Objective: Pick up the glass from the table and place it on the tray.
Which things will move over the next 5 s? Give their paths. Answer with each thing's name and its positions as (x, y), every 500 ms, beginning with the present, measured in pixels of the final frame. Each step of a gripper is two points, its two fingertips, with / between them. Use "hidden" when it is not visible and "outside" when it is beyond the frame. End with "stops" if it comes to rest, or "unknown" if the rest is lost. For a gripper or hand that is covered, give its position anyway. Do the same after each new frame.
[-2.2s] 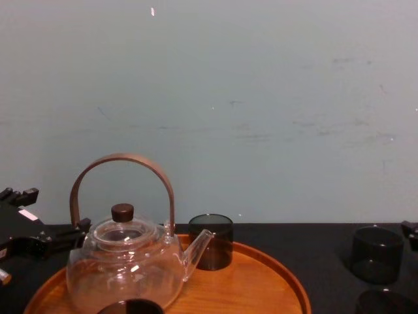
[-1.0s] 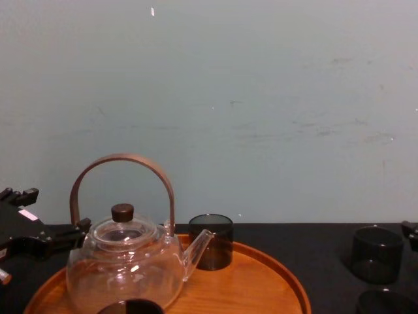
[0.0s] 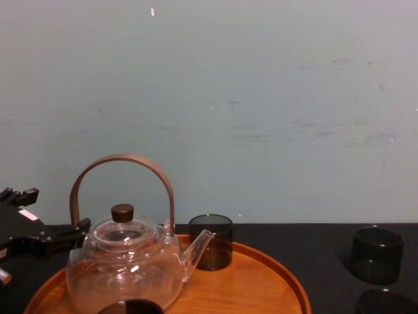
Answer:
dark tinted glass: (387, 307) (387, 307) (387, 307) (387, 307) (387, 306) (384, 304) (383, 302) (373, 293) (334, 273) (280, 265) (251, 278)
right gripper: outside outside outside outside outside (357, 313)/(396, 309) (354, 313)/(391, 308) (342, 308)/(381, 291) (301, 291)/(342, 257) (248, 284)/(289, 250) (219, 300)/(261, 263)

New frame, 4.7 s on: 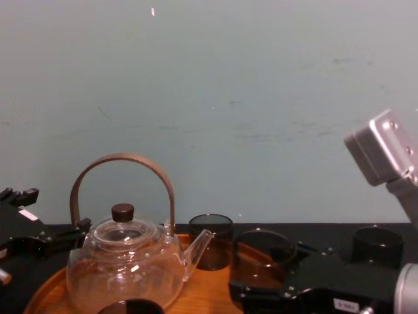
dark tinted glass: (263, 270) (242, 283) (233, 292) (226, 299) (223, 300) stops
right gripper: (231, 289)/(272, 254) (211, 307)/(253, 269) (201, 313)/(243, 283) (194, 313)/(235, 294) (191, 313)/(233, 297) (189, 313)/(235, 296) (196, 313)/(242, 297) (270, 313)/(318, 311) (313, 313)/(357, 304) (360, 307)/(402, 283) (377, 294)/(413, 272)

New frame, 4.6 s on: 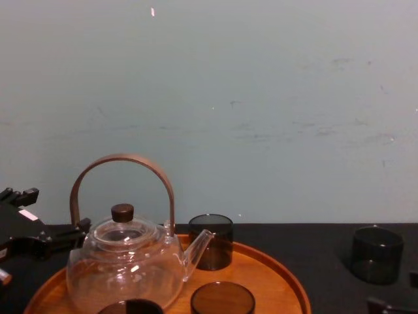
right gripper: (370, 305)/(411, 279) (379, 291)/(414, 270) (388, 277)/(416, 261) (396, 264)/(417, 252) (378, 256)/(416, 246) (366, 257)/(406, 244) (355, 253)/(396, 241) (353, 251)/(392, 240) stops

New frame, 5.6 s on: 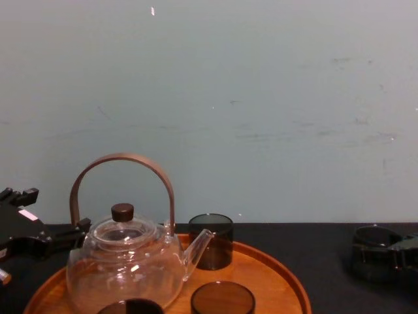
dark tinted glass: (377, 255) (377, 255) (379, 254) (376, 243) (372, 231) (361, 223) (339, 225) (309, 229) (287, 233) (273, 240) (265, 247)
right gripper: (354, 252)/(392, 241) (354, 251)/(392, 241) (356, 251)/(393, 241) (352, 241)/(390, 229) (348, 231)/(387, 216) (338, 223)/(376, 208) (315, 225)/(353, 209) (286, 231)/(323, 212) (263, 235)/(300, 216) (250, 242)/(286, 223) (242, 250)/(278, 230)

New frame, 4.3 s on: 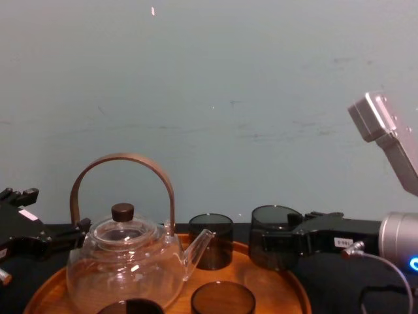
dark tinted glass: (276, 237) (268, 244) (260, 251) (257, 258) (257, 264) (257, 270) stops
right gripper: (253, 239)/(289, 220) (245, 247)/(281, 227) (237, 254)/(274, 234) (233, 260)/(270, 240) (233, 265)/(269, 245) (232, 265)/(272, 243) (235, 267)/(275, 245) (247, 278)/(288, 256) (272, 281)/(312, 259) (340, 245)/(382, 226) (378, 217)/(417, 206)

